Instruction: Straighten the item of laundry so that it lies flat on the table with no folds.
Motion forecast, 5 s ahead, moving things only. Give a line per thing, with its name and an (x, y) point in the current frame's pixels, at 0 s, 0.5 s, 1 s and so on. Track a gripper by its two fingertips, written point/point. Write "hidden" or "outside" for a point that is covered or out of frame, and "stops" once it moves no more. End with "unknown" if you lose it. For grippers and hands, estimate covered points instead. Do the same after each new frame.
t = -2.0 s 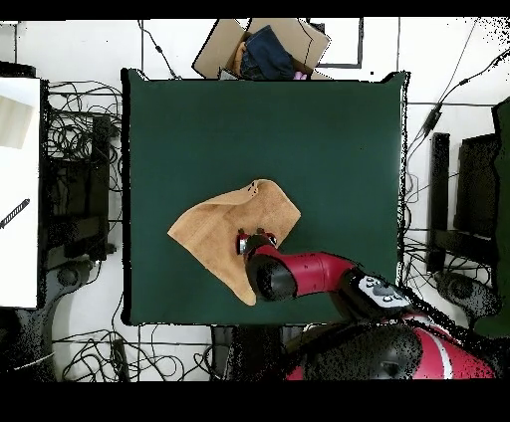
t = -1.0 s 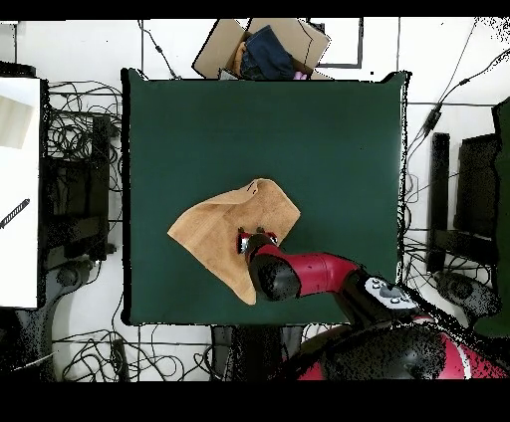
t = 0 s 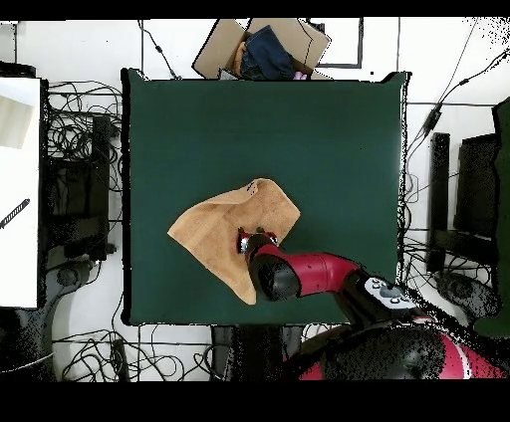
orange towel: (236, 233) (236, 233) (236, 233) (236, 233) (236, 233) (236, 233) (233, 229) (229, 219) stops
gripper: (242, 230)/(256, 229) (242, 230)/(256, 229) (242, 230)/(255, 229) (241, 230)/(255, 228) (241, 230)/(255, 228) (241, 230)/(255, 228) (235, 222)/(249, 221) (231, 212)/(246, 211) stops

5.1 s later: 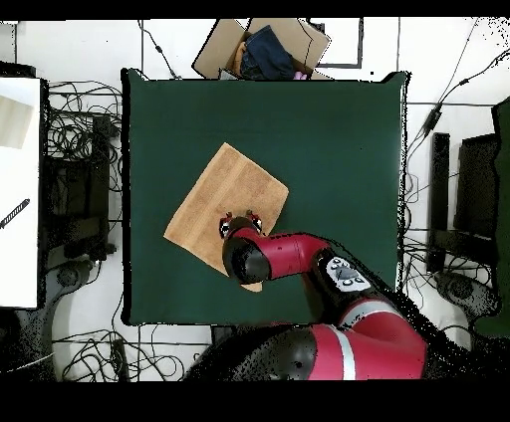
gripper: (232, 215)/(246, 213) (240, 223)/(256, 222) (244, 220)/(260, 219) (246, 218)/(262, 218) (245, 218)/(261, 218) (247, 216)/(262, 216) (246, 213)/(262, 213) (243, 212)/(258, 213) (245, 213)/(260, 214) (244, 210)/(259, 211) (242, 201)/(257, 202)

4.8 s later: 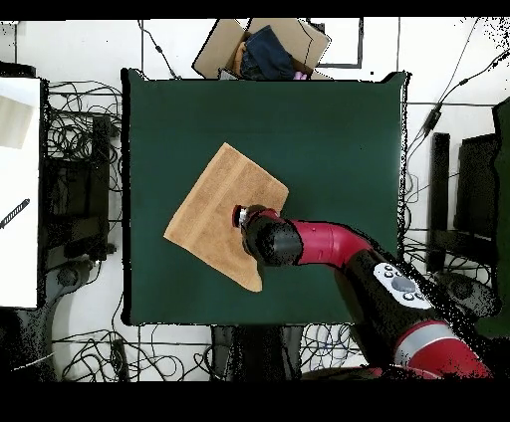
gripper: (242, 207)/(257, 208) (242, 198)/(257, 199) (245, 191)/(260, 193) (260, 182)/(274, 184) (269, 172)/(283, 174) (266, 177)/(280, 178) (262, 182)/(276, 183) (263, 181)/(276, 181) (263, 180)/(276, 181) (264, 178)/(277, 179) (265, 176)/(277, 178)

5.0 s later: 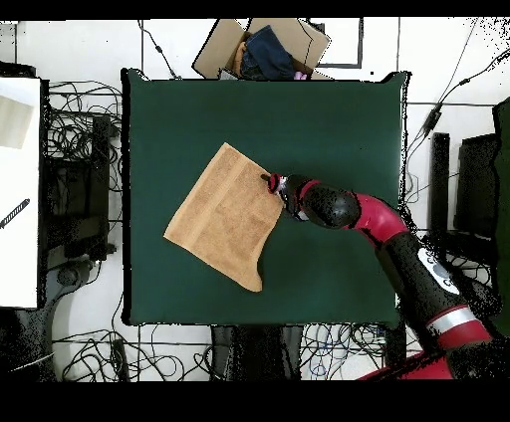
gripper: (265, 176)/(277, 178) (262, 172)/(274, 173) (256, 164)/(267, 165) (251, 160)/(261, 160) (250, 159)/(260, 159) (247, 159)/(258, 158) (247, 162)/(257, 159) (244, 168)/(253, 164) (237, 180)/(245, 174) (235, 185)/(242, 179) (235, 185)/(242, 179)

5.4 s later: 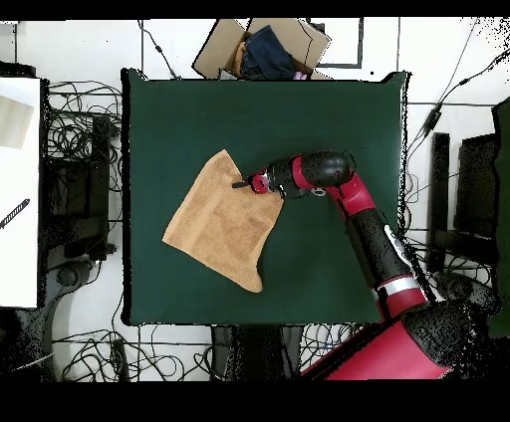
gripper: (235, 185)/(242, 180) (237, 189)/(244, 183) (242, 191)/(248, 186) (242, 192)/(249, 186) (244, 192)/(250, 187) (249, 193)/(255, 188) (263, 198)/(268, 192) (269, 197)/(273, 191) (274, 195)/(278, 189) (275, 198)/(279, 192) (273, 203)/(277, 197)

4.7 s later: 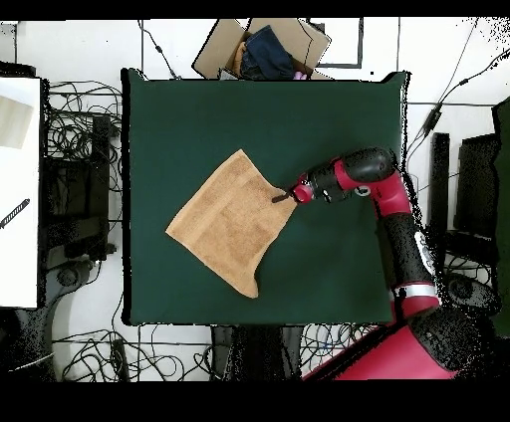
gripper: (274, 200)/(278, 194) (271, 206)/(276, 199) (268, 215)/(273, 208) (268, 215)/(272, 207) (269, 212)/(273, 205) (277, 215)/(281, 208) (289, 216)/(293, 208) (292, 218)/(296, 211) (293, 217)/(294, 215) (288, 220)/(288, 220) (286, 220)/(286, 220)

